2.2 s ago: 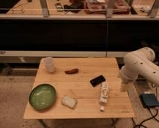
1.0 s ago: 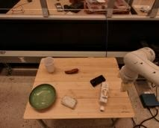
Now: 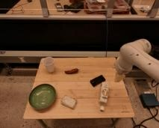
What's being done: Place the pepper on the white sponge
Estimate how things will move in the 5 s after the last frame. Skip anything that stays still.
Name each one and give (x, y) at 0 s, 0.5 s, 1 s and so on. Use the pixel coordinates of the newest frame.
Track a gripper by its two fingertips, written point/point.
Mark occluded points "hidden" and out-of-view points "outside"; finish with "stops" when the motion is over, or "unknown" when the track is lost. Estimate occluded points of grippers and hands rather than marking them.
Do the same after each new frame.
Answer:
robot's right gripper: (116, 81)/(113, 67) (99, 67)/(97, 53) (99, 66)/(97, 53) (98, 66)/(97, 53) (89, 67)/(87, 55) (84, 65)/(82, 53) (82, 67)/(80, 55) (79, 70)/(76, 59) (75, 73)/(73, 63) (75, 75)/(72, 65) (74, 74)/(72, 67)

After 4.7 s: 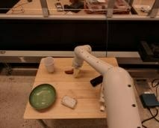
dark red pepper: (72, 71) (72, 72) (72, 70) (73, 78) (72, 82) (71, 86) (68, 91) (66, 97) (66, 99) (66, 101) (66, 103)
robot's right gripper: (74, 75)/(72, 65) (73, 73)/(73, 69) (74, 69)/(73, 68) (77, 76)/(76, 75) (75, 81)/(75, 80) (75, 81)/(75, 80) (71, 88)/(70, 87) (68, 93)/(68, 92) (68, 95)/(68, 94) (68, 97)/(68, 96) (70, 101)/(66, 96)

